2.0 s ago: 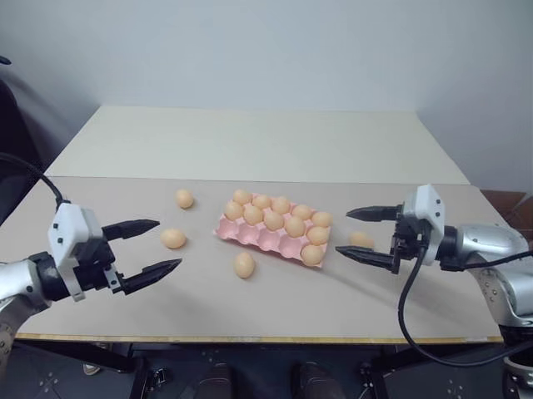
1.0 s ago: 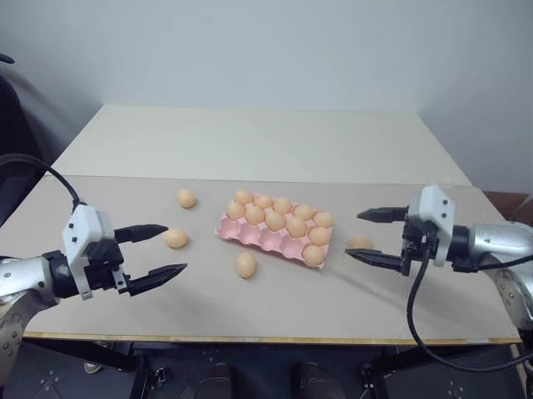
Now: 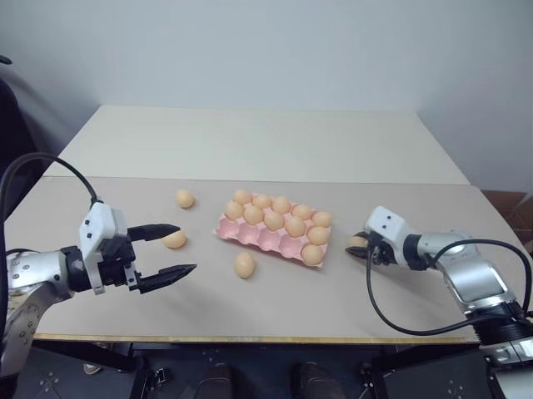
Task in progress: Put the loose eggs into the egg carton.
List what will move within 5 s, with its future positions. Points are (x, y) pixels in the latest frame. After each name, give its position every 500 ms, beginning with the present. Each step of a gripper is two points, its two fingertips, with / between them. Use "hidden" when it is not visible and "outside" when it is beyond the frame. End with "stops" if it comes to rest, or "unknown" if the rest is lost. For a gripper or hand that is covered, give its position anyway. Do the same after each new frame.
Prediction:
brown egg: (359, 244) (307, 220) (286, 239) (290, 244) stops
brown egg: (244, 265) (244, 265) (244, 265) (244, 265) (244, 265) (244, 265) (243, 264) (224, 254) (261, 229) (268, 237) (268, 237)
left gripper: (181, 229)/(197, 265) (180, 224)/(195, 261) (182, 223)/(196, 261) (177, 225)/(192, 263) (171, 229)/(182, 266) (232, 248)/(245, 281) (241, 250)/(253, 273) (225, 242)/(236, 263) (261, 218)/(272, 238) (261, 212)/(276, 242) (159, 226)/(180, 256)
right gripper: (353, 236)/(345, 249) (300, 208)/(292, 226) (290, 221)/(280, 247) (346, 225)/(336, 263) (378, 231)/(371, 270) (372, 229)/(365, 269) (369, 230)/(361, 271) (368, 229)/(360, 270) (368, 228)/(358, 269) (369, 228)/(357, 269) (364, 226)/(354, 266)

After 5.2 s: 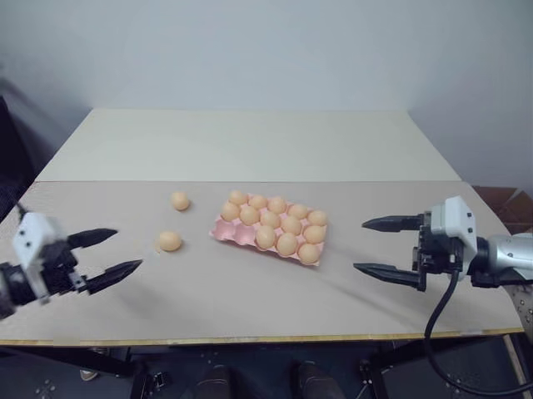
brown egg: (173, 239) (173, 239) (173, 239) (169, 239) (190, 237) (218, 234) (246, 232) stops
left gripper: (117, 231)/(142, 261) (111, 234)/(138, 261) (133, 219)/(160, 242) (165, 226)/(181, 243) (192, 222)/(207, 241) (221, 215)/(235, 238) (249, 208)/(263, 235) (182, 223)/(202, 249) (117, 238)/(146, 262) (133, 212)/(163, 231) (165, 189)/(193, 198)

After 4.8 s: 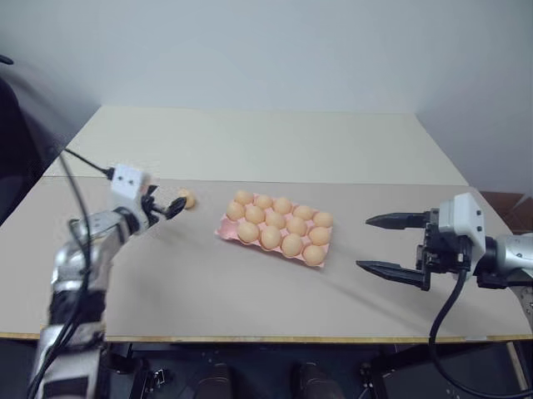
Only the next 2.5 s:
brown egg: (184, 199) (186, 201) (201, 211) (216, 221) (229, 231) (227, 233)
left gripper: (157, 185)/(186, 198) (177, 195)/(204, 199) (197, 198)/(220, 209) (217, 201)/(235, 218) (232, 202)/(248, 228) (202, 184)/(221, 212)

